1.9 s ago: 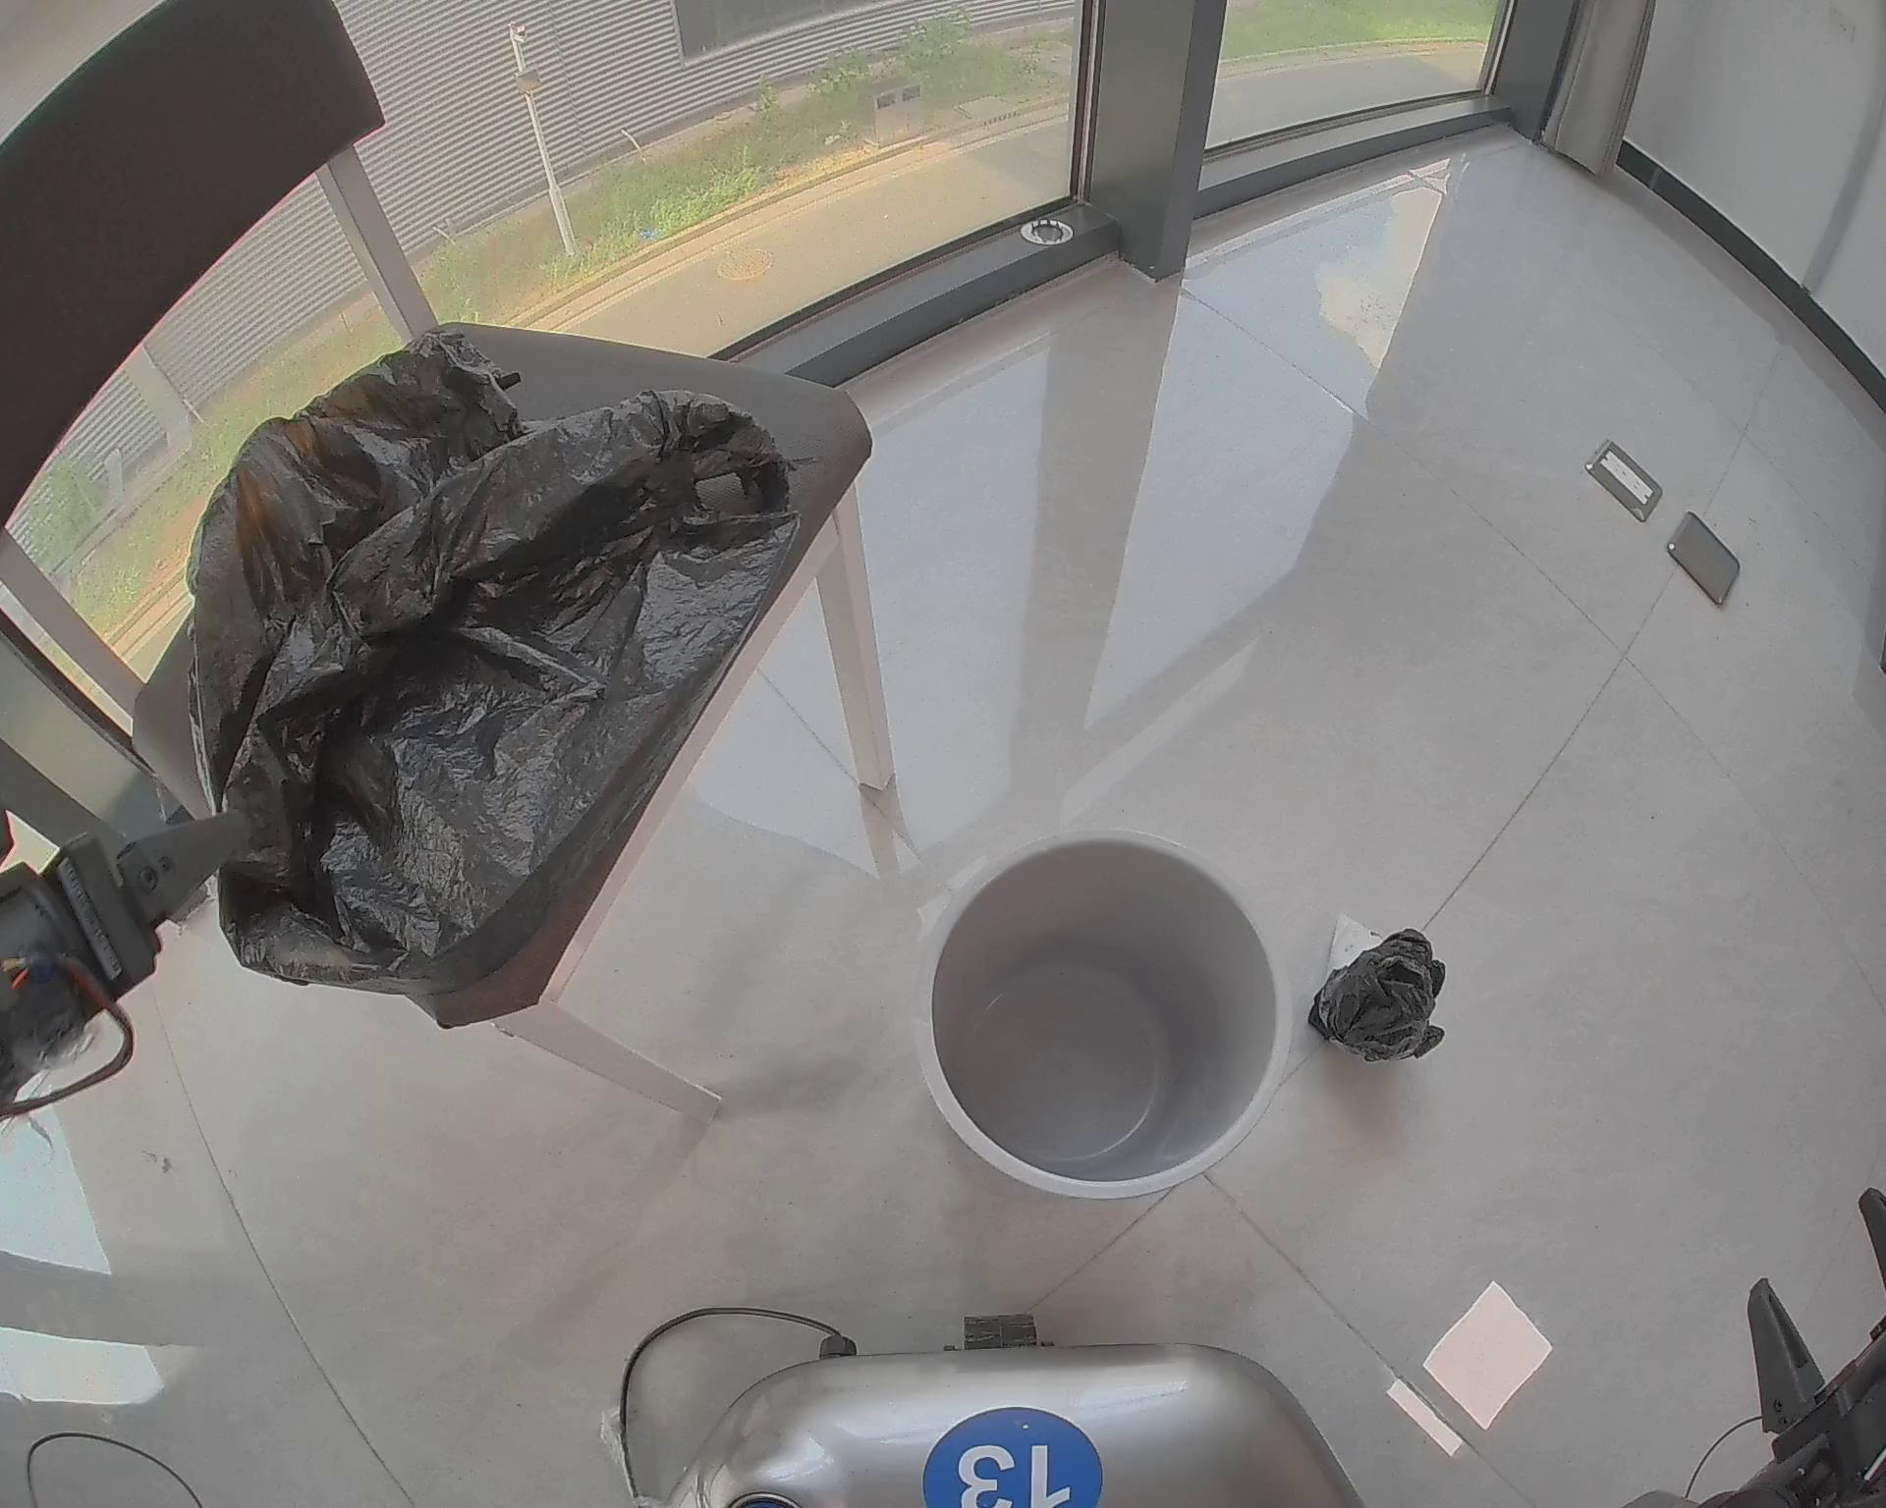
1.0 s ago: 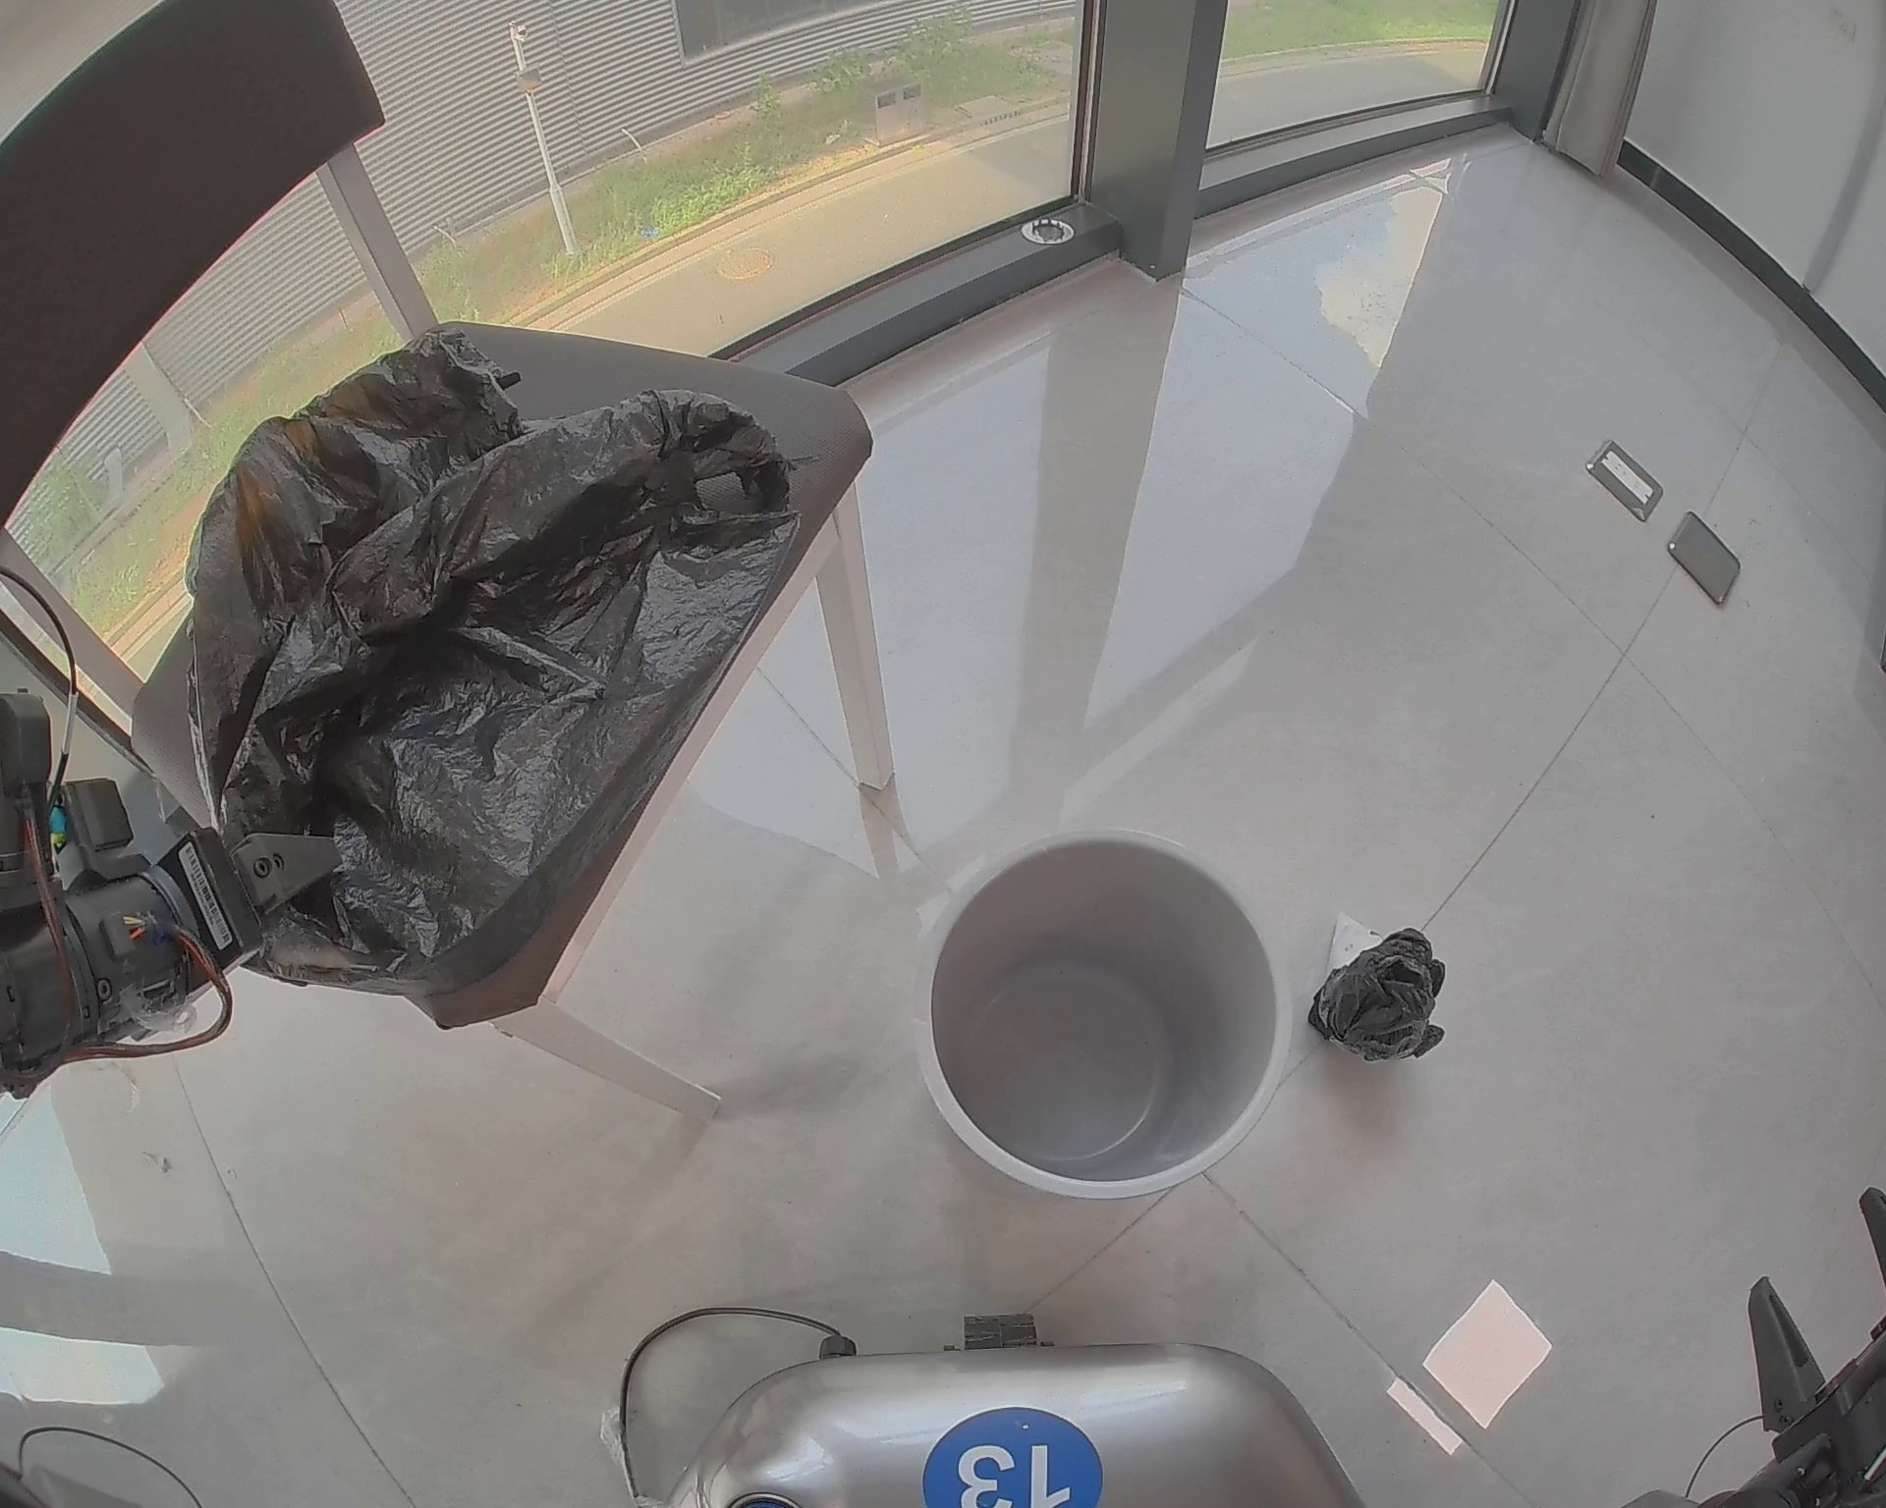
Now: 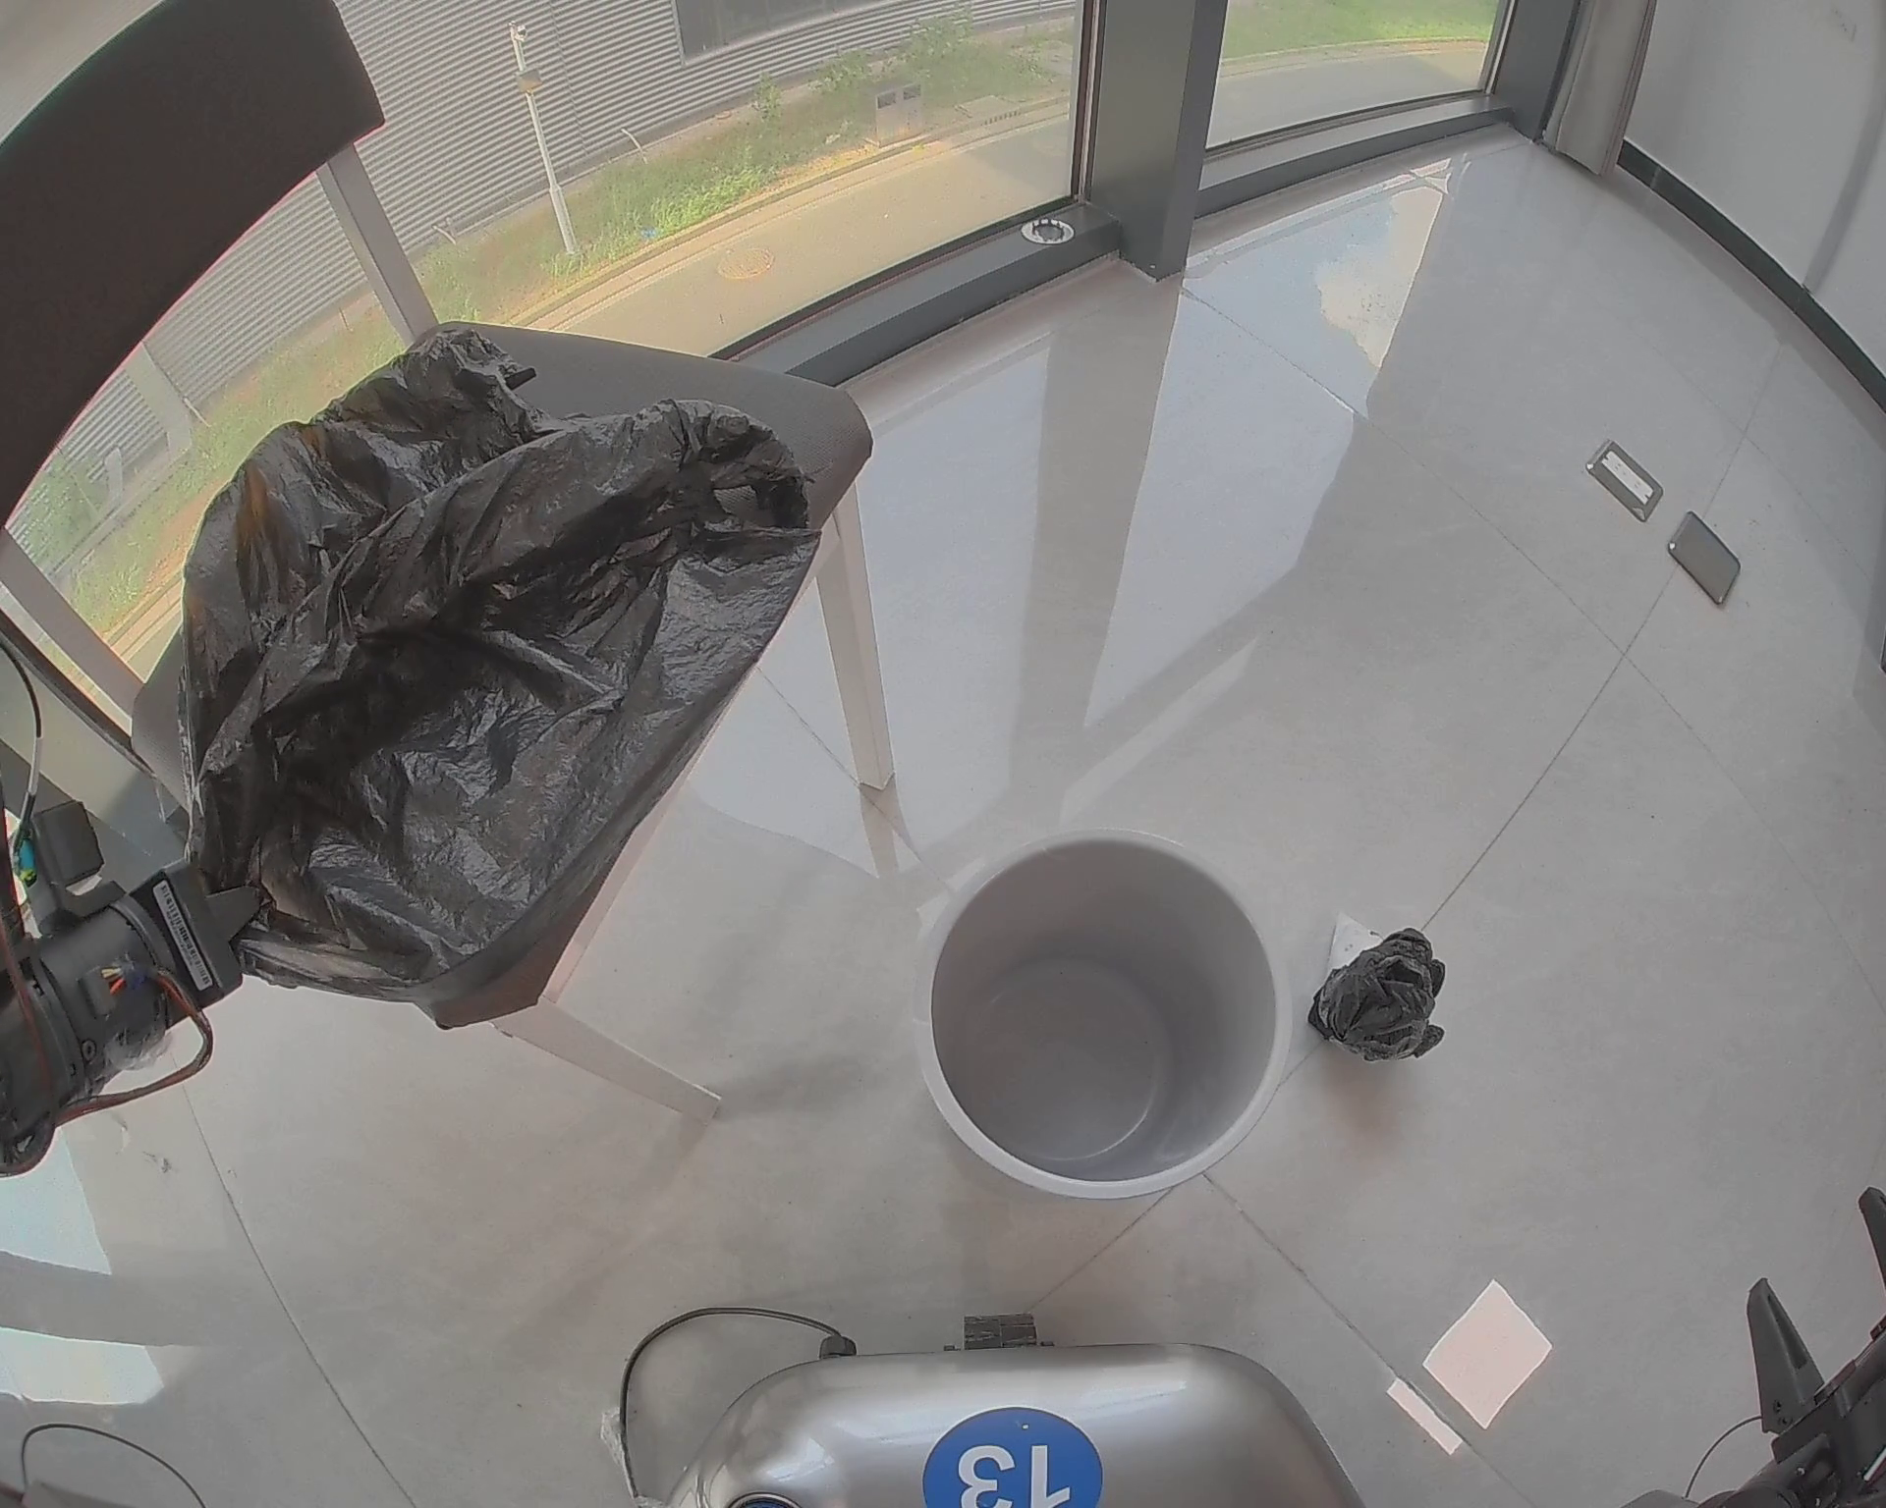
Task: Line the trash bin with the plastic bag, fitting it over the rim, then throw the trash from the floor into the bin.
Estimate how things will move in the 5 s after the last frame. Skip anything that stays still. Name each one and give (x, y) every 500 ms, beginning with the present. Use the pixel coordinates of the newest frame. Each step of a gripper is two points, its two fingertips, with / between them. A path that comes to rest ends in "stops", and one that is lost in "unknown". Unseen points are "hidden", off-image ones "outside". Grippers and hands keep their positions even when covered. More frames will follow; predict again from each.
black plastic bin liner: (466, 648) (504, 639) (601, 563) (698, 488) (796, 412) (818, 405) (840, 398) (830, 390) (819, 383) (907, 626) (994, 870)
robot's left gripper: (250, 913)/(257, 910) (255, 838)/(262, 837) (332, 673)/(340, 675) (461, 322)/(470, 321) (617, 97)/(629, 90) (697, 48)/(710, 39) (706, 17)/(720, 7) outside outside (721, 328)/(736, 324) (714, 875)/(728, 881)
robot's right gripper: (1768, 1277)/(1868, 1197) (1836, 1237)/outside (1774, 1058)/(1834, 993) (1492, 936)/(1586, 885) (1280, 981)/(1398, 886) (1215, 961)/(1343, 840) (1089, 832)/(1232, 726) (959, 791)/(1116, 701) (1020, 739)/(1028, 735) (1198, 1005)/(1204, 999) (1324, 1204)/(1330, 1197)

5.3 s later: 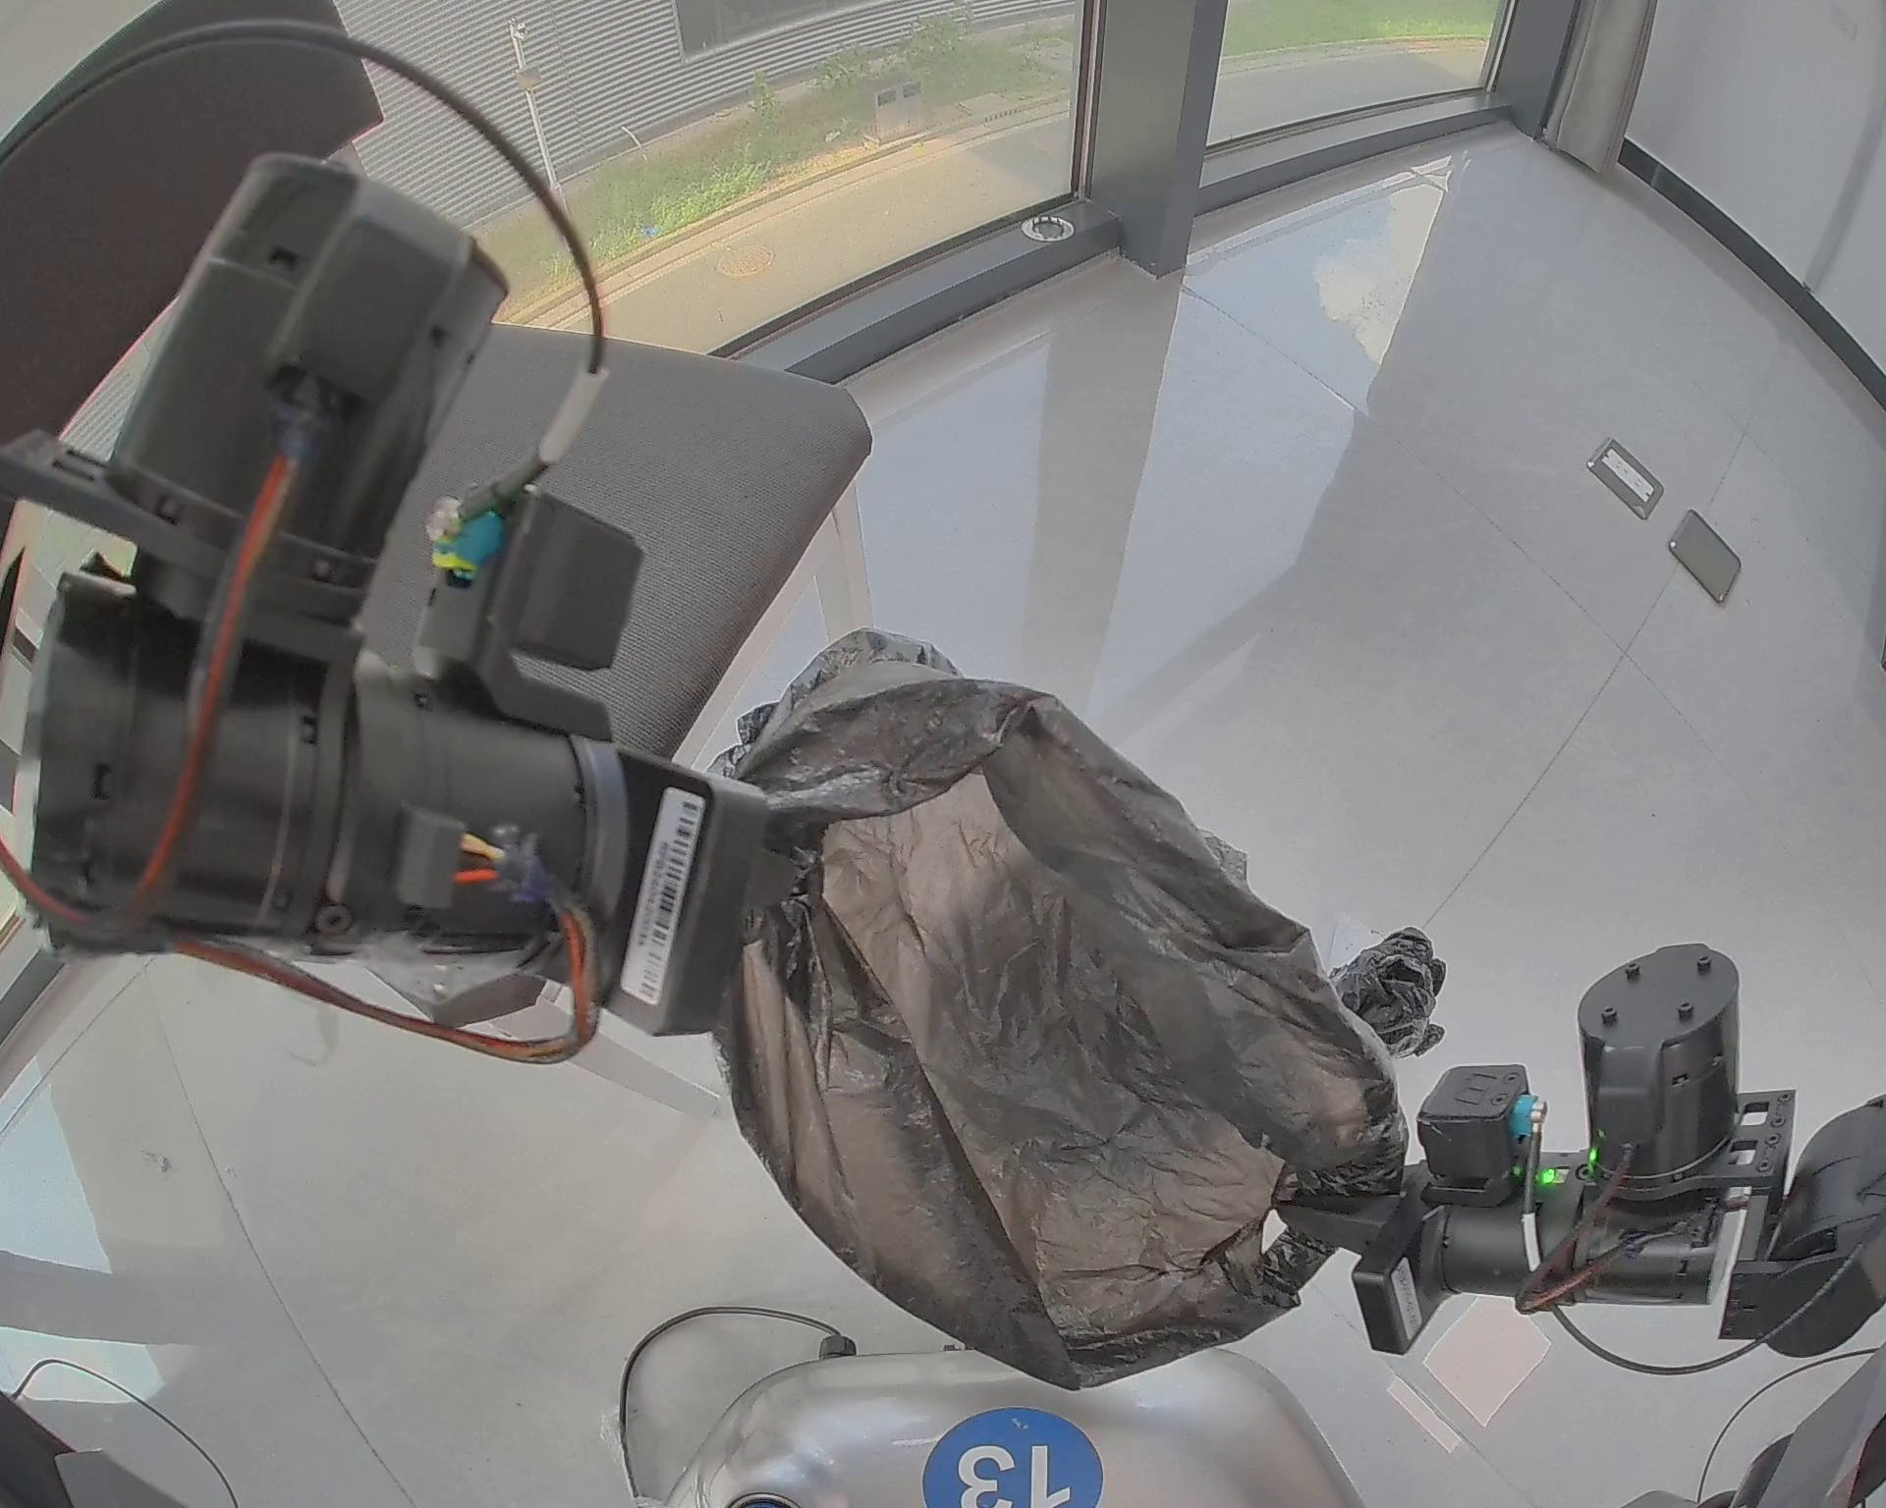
black plastic bin liner: (1046, 1016) (1067, 1019) (1190, 1087) (1225, 1070) (1238, 1052) (1217, 1031) (1206, 1001) (1195, 972) (1180, 959) (1162, 958) (1143, 970)
robot's left gripper: (780, 889)/(793, 895) (910, 893)/(923, 898) (1029, 946)/(1040, 949) (1110, 975)/(1122, 974) (1109, 959)/(1120, 956) (1051, 925)/(1061, 922) (966, 899)/(976, 899) (975, 917)/(984, 922) (935, 925)/(943, 930) (920, 944)/(929, 948) (965, 902)/(974, 905)
robot's right gripper: (1281, 1203)/(1287, 1197) (1216, 1232)/(1221, 1226) (1325, 1289)/(1330, 1283) (1375, 1235)/(1381, 1230) (1394, 1200)/(1399, 1195) (1397, 1152)/(1402, 1148) (1364, 1034)/(1369, 1030) (1373, 1005)/(1378, 1002) (1351, 948)/(1356, 945) (1324, 953)/(1331, 950) (1284, 970)/(1394, 911)

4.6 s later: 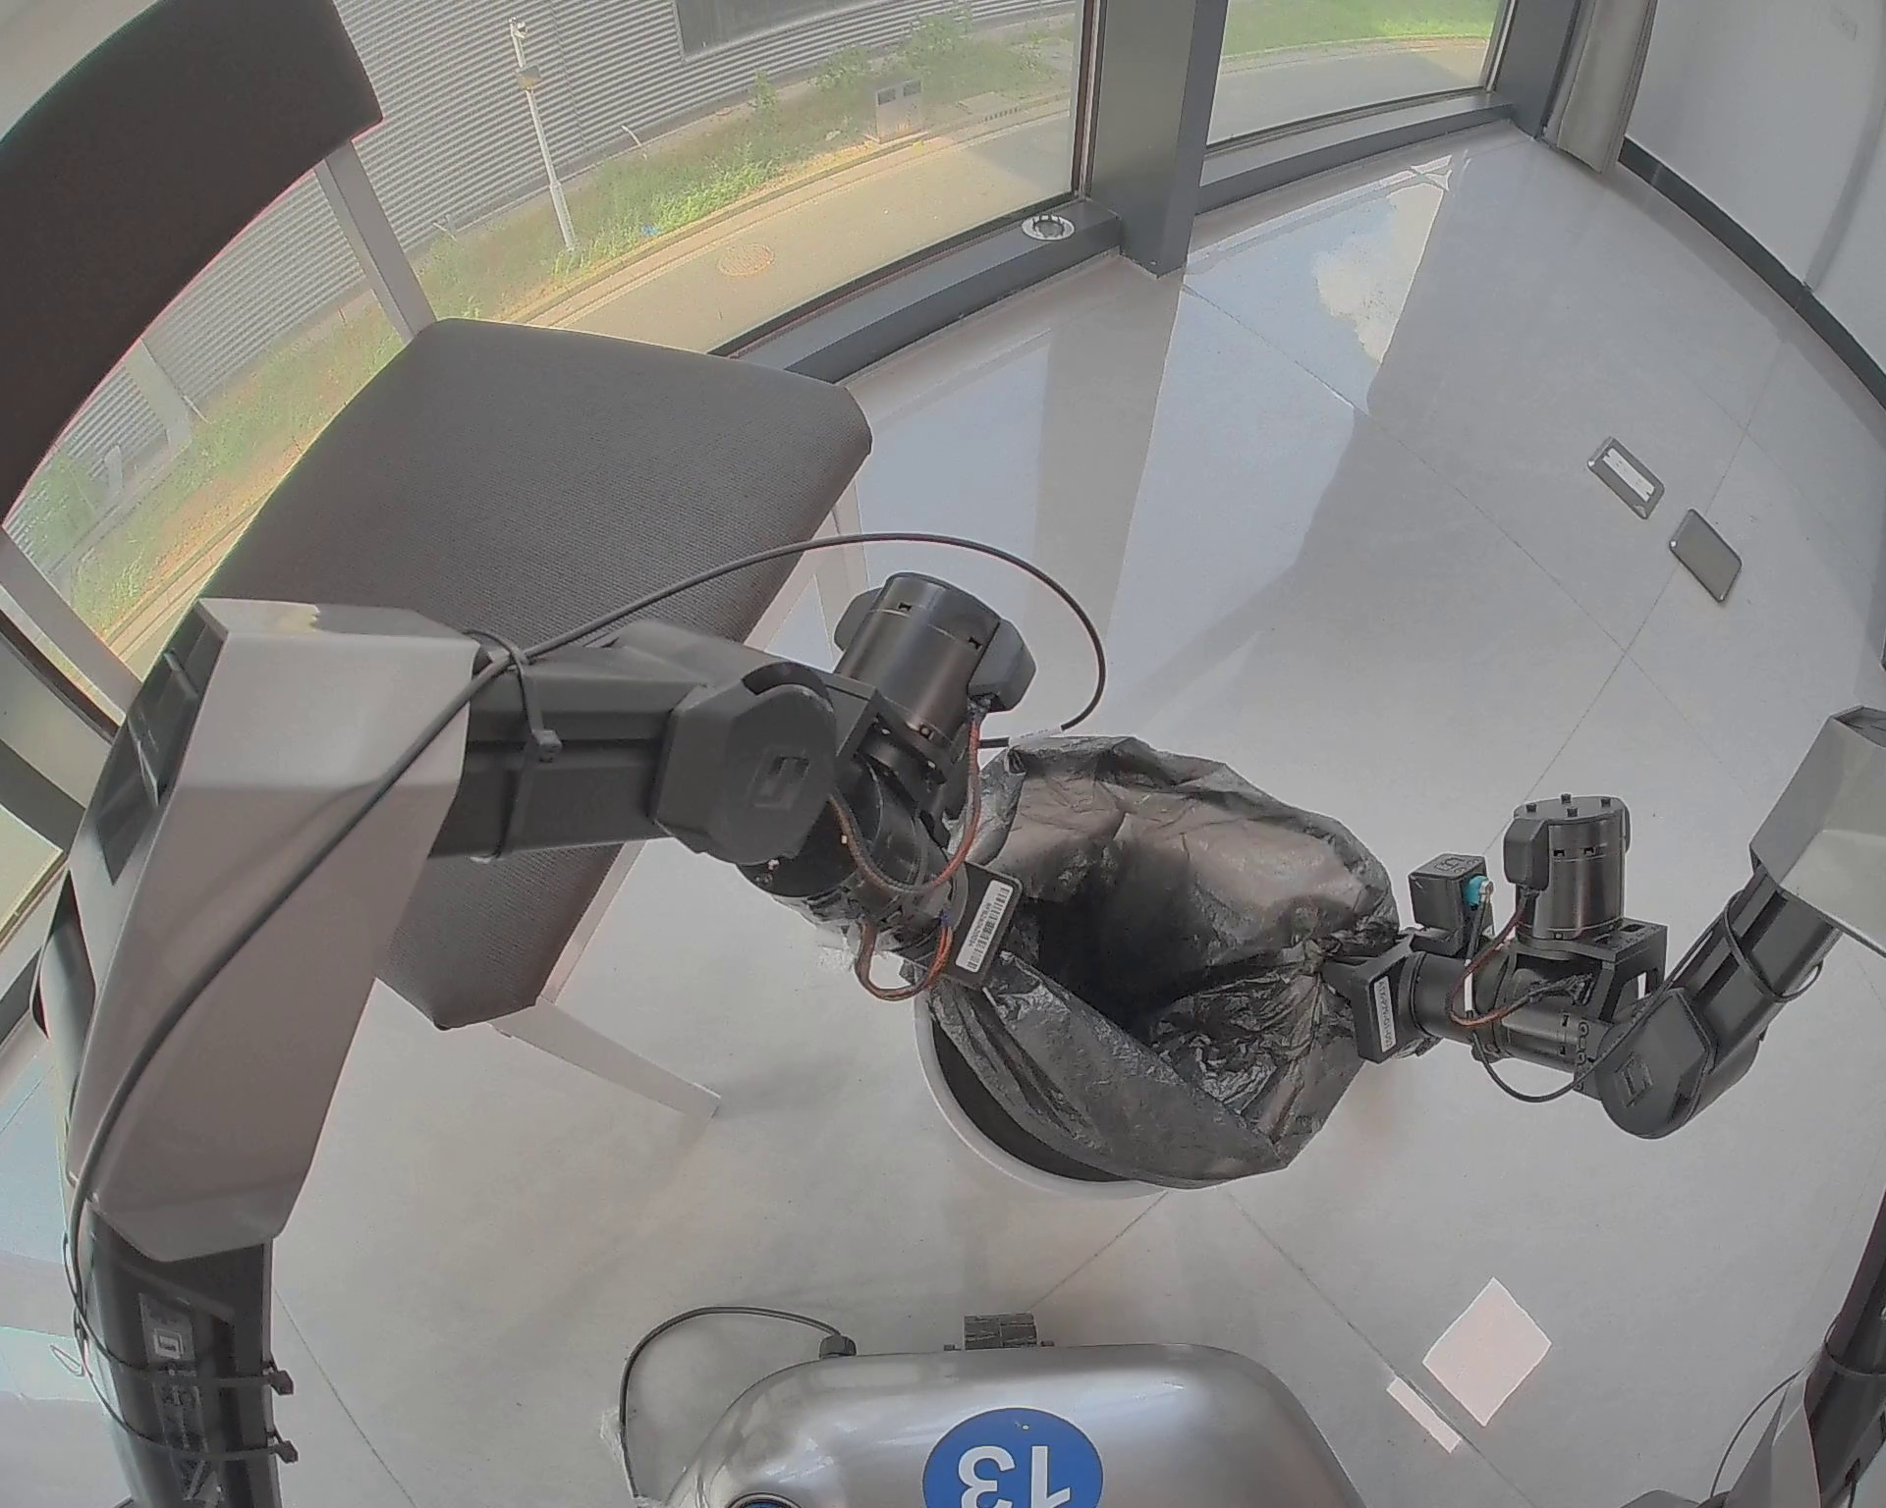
black plastic bin liner: (1158, 957) (1140, 973) (1121, 989) (1110, 1001) (1105, 1013) stops
robot's left gripper: (936, 936)/(945, 940) (966, 897)/(975, 900) (984, 954)/(993, 956) (907, 990)/(916, 992) (859, 1008)/(951, 1035) (802, 966)/(969, 1019) (977, 949)/(1145, 1004) (986, 1029)/(1143, 1087) (920, 1026)/(1083, 1091) (977, 1050)/(1133, 1116) (980, 1103)/(1126, 1166)
robot's right gripper: (1317, 961)/(1341, 948) (1290, 968)/(1401, 909) (1353, 976)/(1460, 909) (1339, 974)/(1448, 901) (1329, 981)/(1439, 903) (1405, 946)/(1513, 879) (1442, 951)/(1548, 888) (1442, 965)/(1549, 894) (1453, 965)/(1560, 893) stops

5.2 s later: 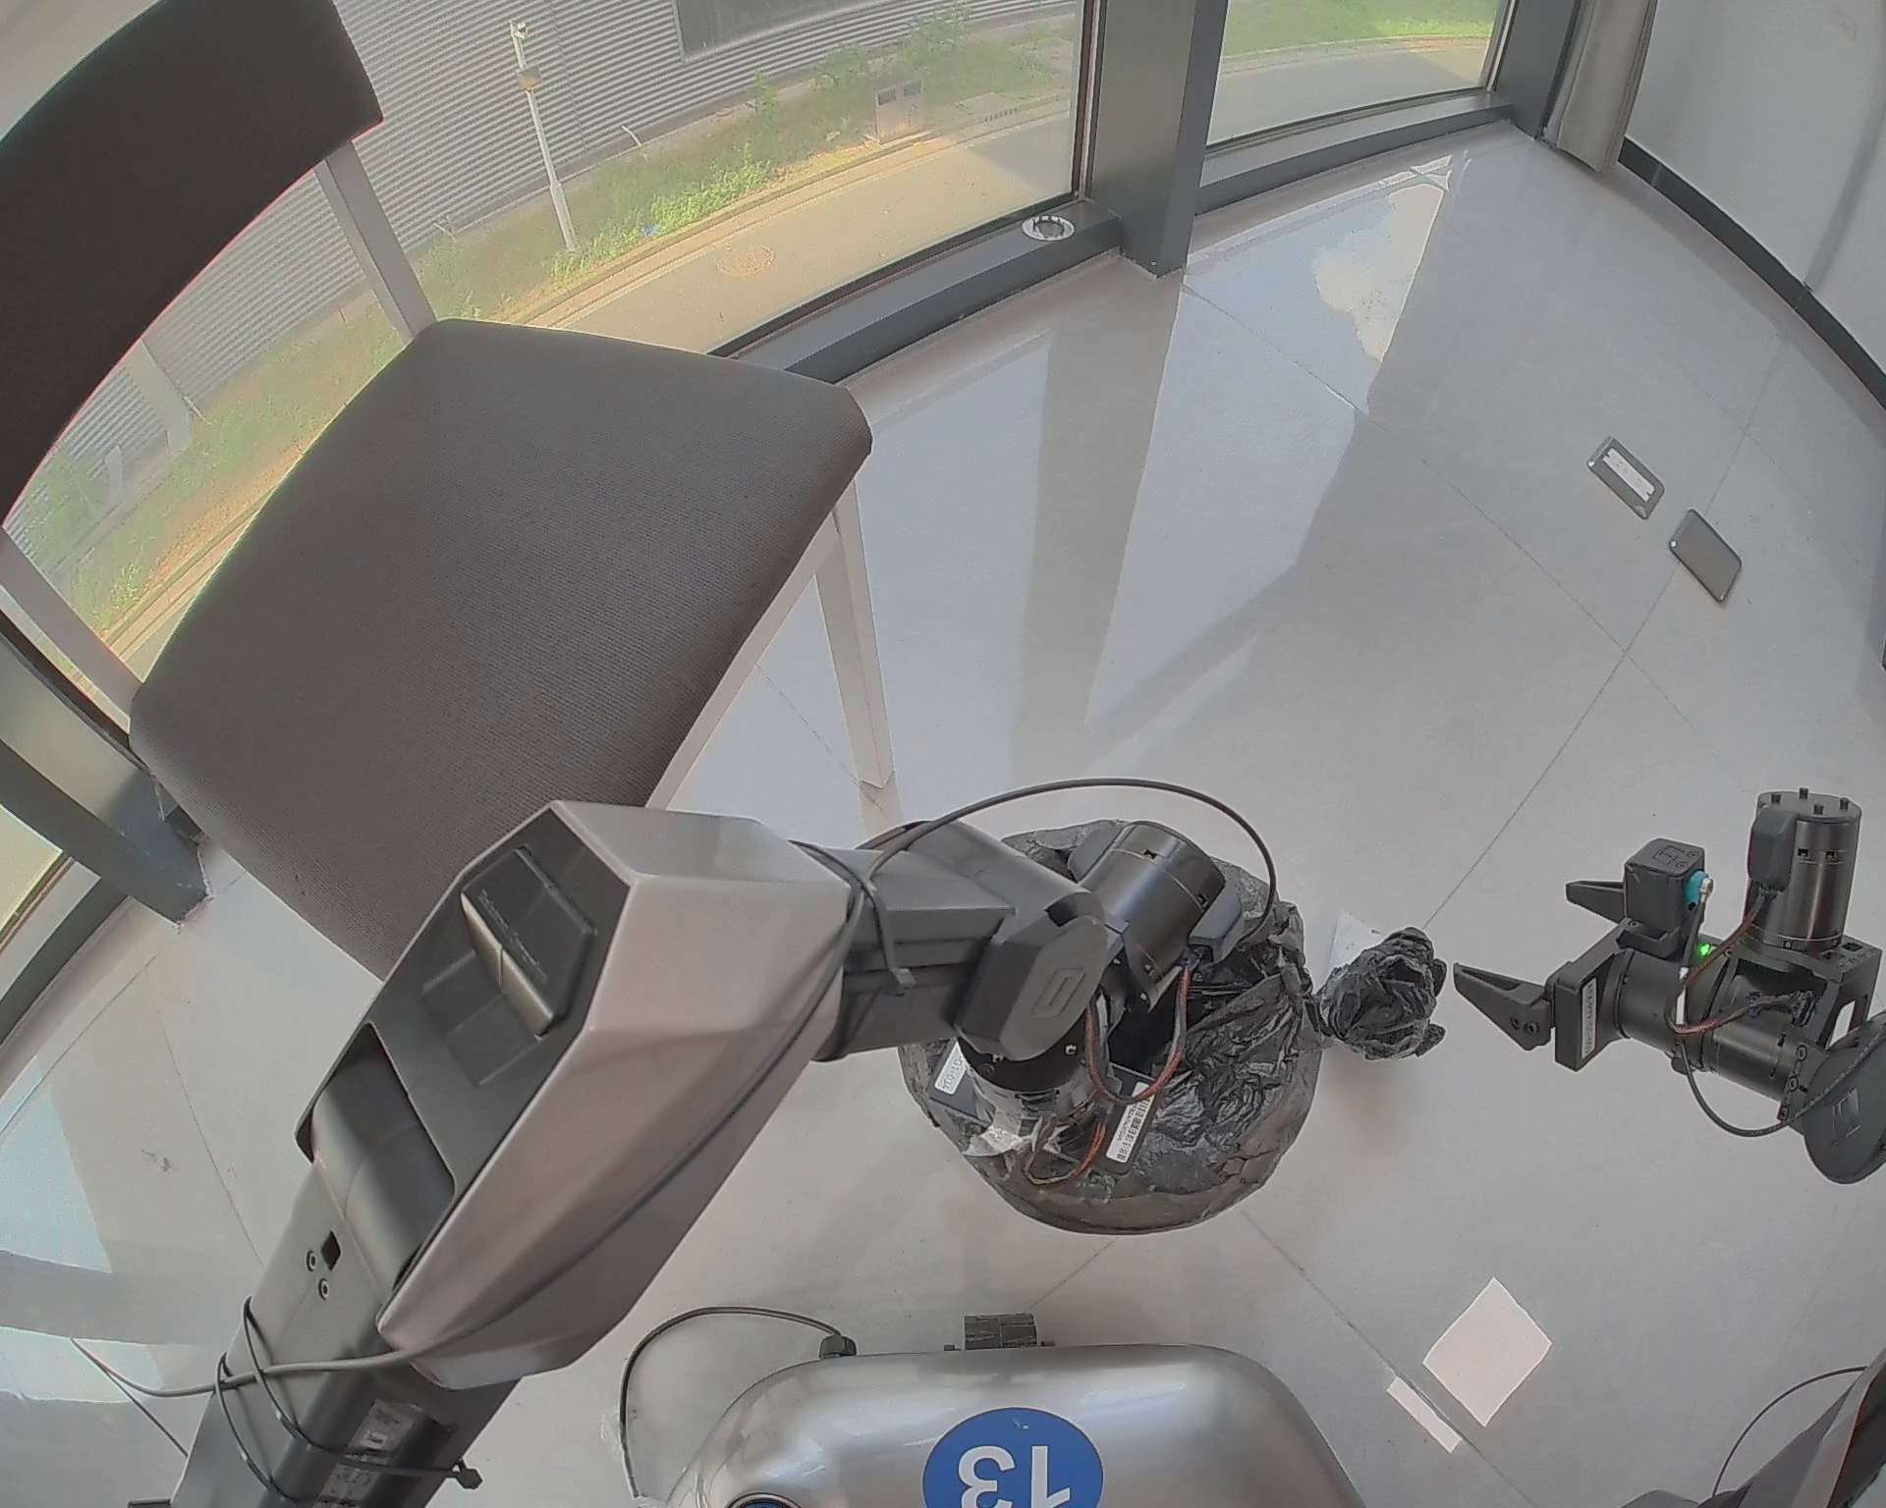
black plastic bin liner: (1108, 1028) (1105, 1022) (1105, 1022) (1105, 1022) (1105, 1022) (1084, 1024) (1067, 1034) stops
round grey trash bin: (1111, 1025) (1105, 1019) (1105, 1019) (1105, 1019) (1105, 1019) (1089, 1024) (1070, 1032) stops
robot's left gripper: (1022, 1122)/(1086, 1149) (1025, 1110)/(1032, 1113) (976, 1133)/(984, 1136) (912, 1042)/(1076, 1090) (857, 1018)/(1013, 1059) (785, 1005)/(937, 1047) (803, 977)/(965, 1005) (820, 928)/(1000, 953) (773, 825)/(973, 841) (730, 808)/(933, 821) (709, 786)/(915, 798)
robot's right gripper: (1460, 970)/(1568, 896) (1460, 968)/(1568, 894) (1462, 963)/(1570, 890) (1462, 962)/(1570, 888) (1460, 961)/(1568, 887) (1460, 961)/(1568, 888) (1459, 964)/(1567, 891) (1442, 959)/(1548, 893) (1412, 968)/(1510, 917) (1379, 984)/(1473, 940) (1350, 987)/(1441, 945)

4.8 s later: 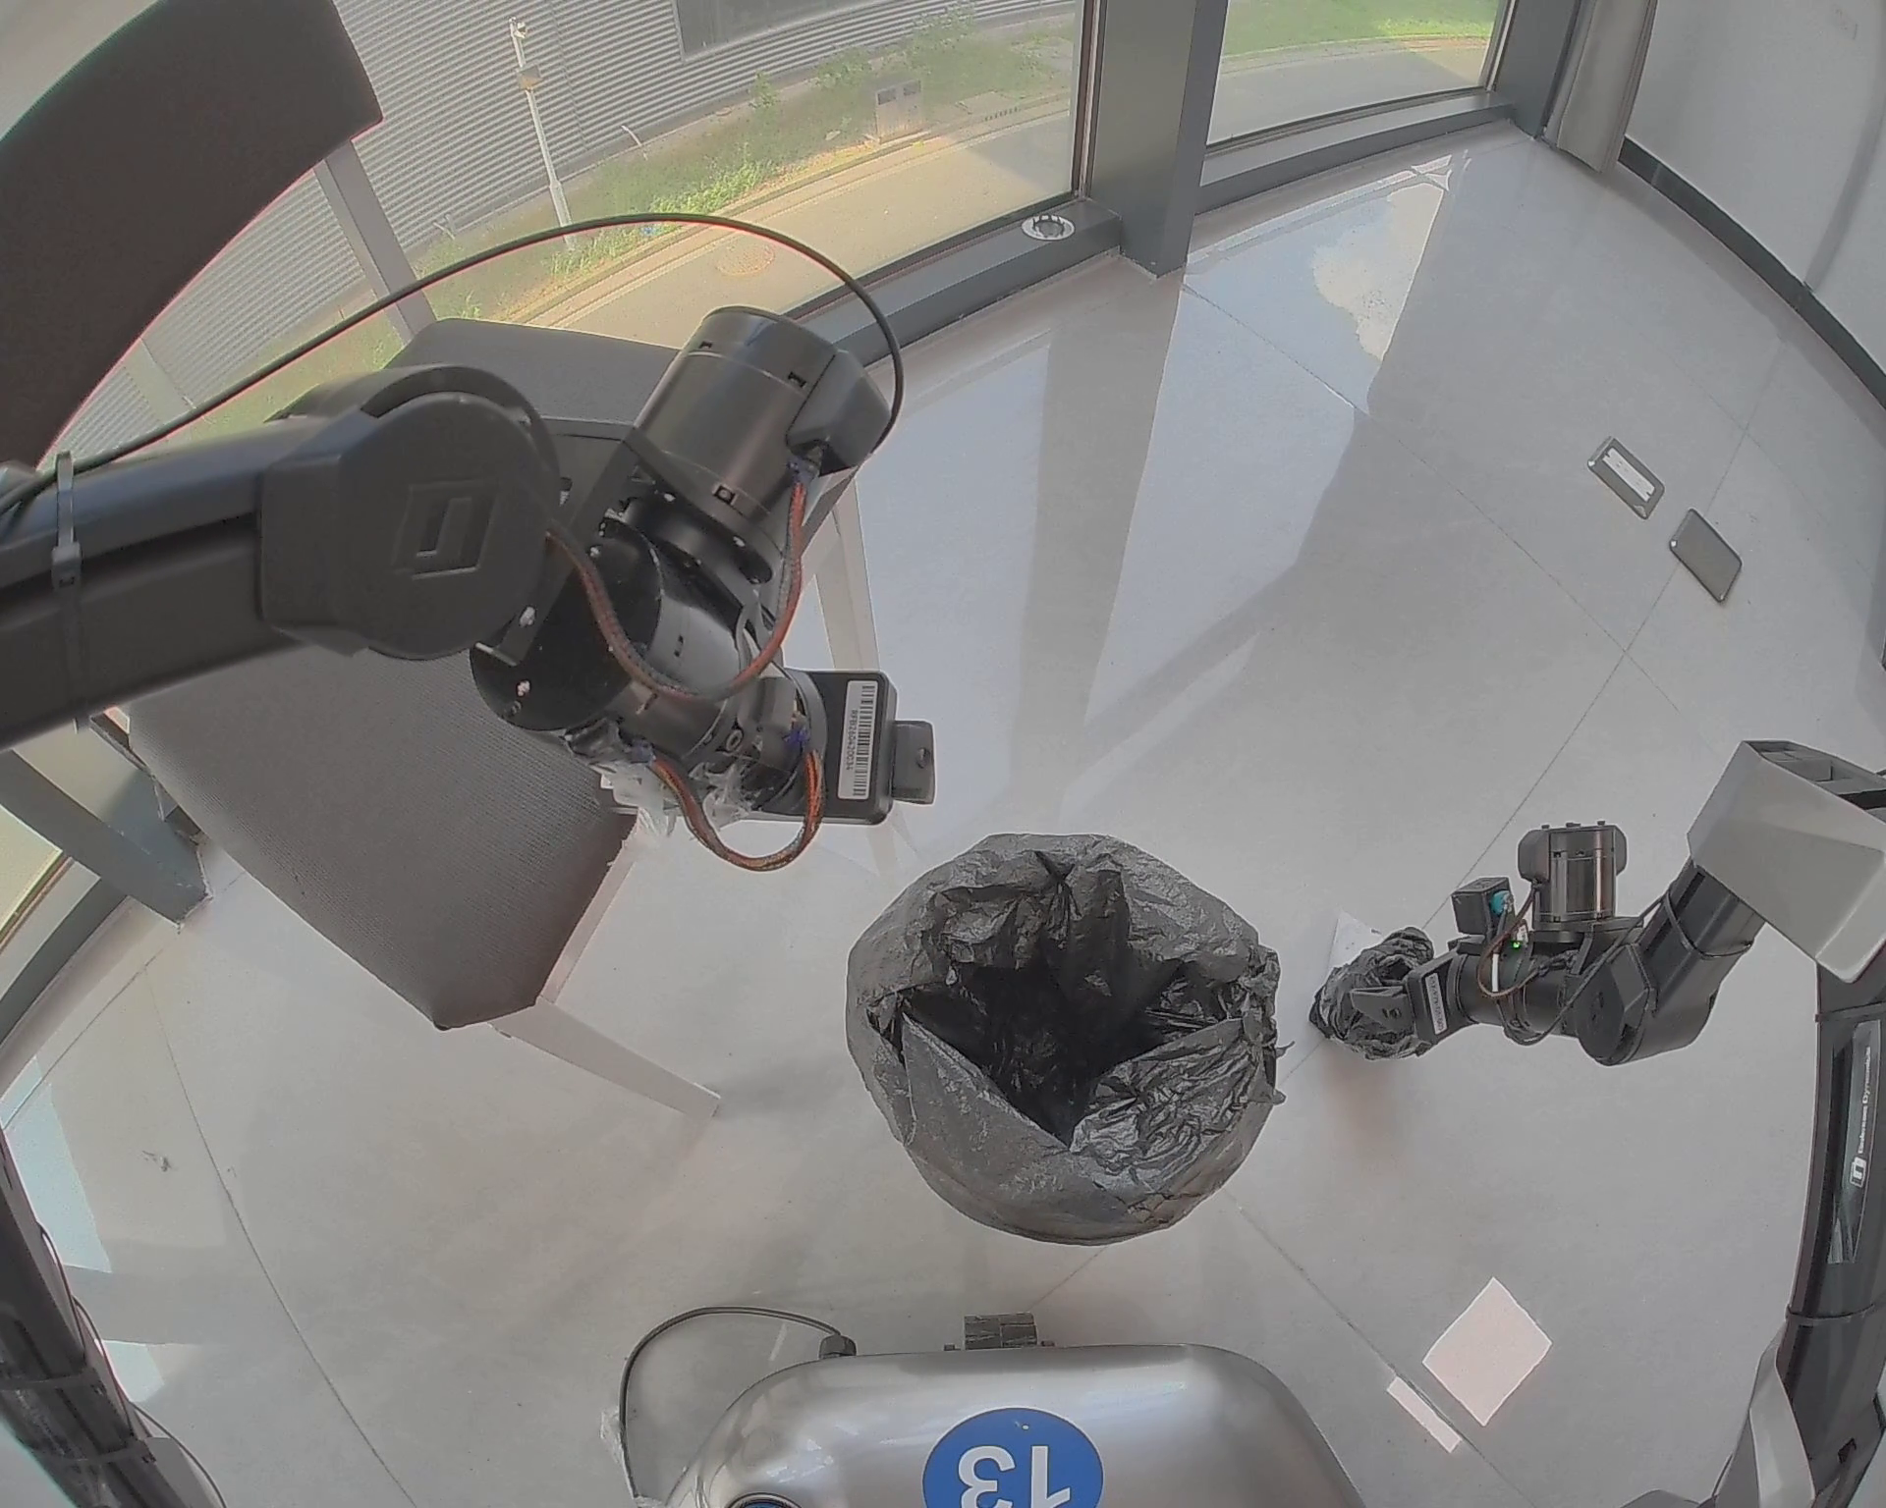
crumpled black trash bundle: (1376, 993) (1376, 993) (1407, 987) (1429, 917) (1361, 858) (1224, 945) (1144, 1004) (1065, 1063) (1035, 1066) stops
robot's left gripper: (717, 799)/(921, 811) (701, 774)/(909, 785) (703, 777)/(912, 787) (698, 805)/(911, 821) (664, 828)/(880, 851) (670, 813)/(891, 837) (653, 795)/(876, 815) (613, 788)/(833, 804) (595, 797)/(814, 813) (564, 772)/(781, 777) (242, 684)/(424, 676)
robot's right gripper: (1358, 994)/(1450, 950) (1366, 975)/(1417, 953) (1400, 983)/(1404, 981) (1485, 896)/(1490, 893) (1432, 799)/(1438, 793) (1223, 965)/(1229, 957) (1119, 1040)/(1124, 1033) (1071, 1054)/(1075, 1048) (1034, 1078)/(1110, 988) (1168, 920)/(1281, 818) (1586, 898)/(1696, 806)

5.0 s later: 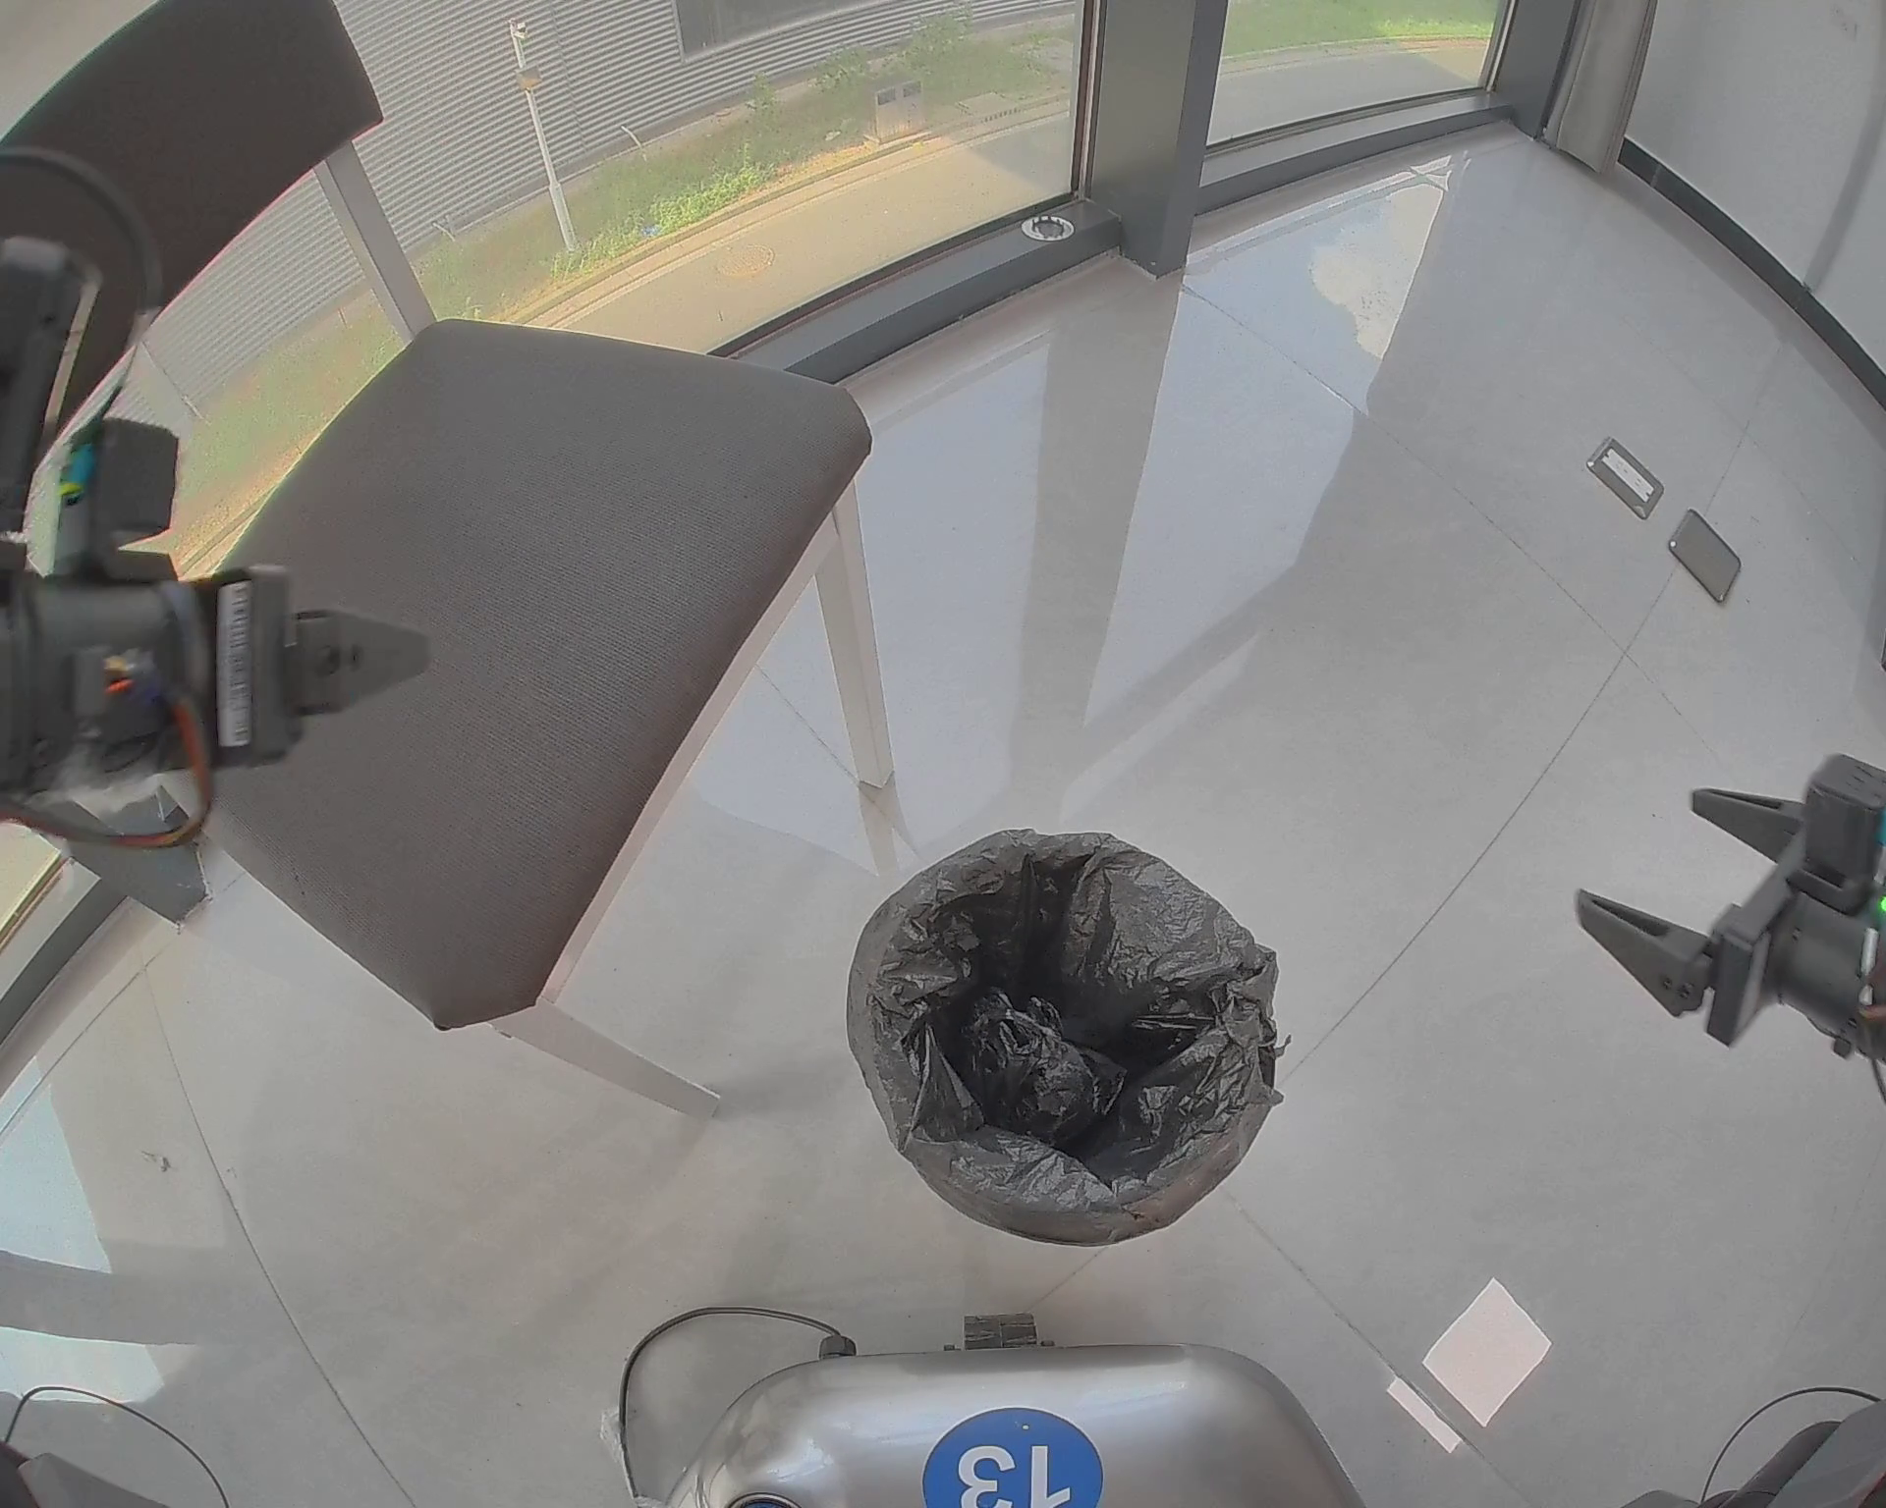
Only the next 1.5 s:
robot's left gripper: (242, 684)/(424, 676) outside outside outside
robot's right gripper: (1586, 898)/(1696, 806) (1821, 1105)/outside (1764, 1282)/(1860, 1192) (1775, 1275)/(1863, 1197)

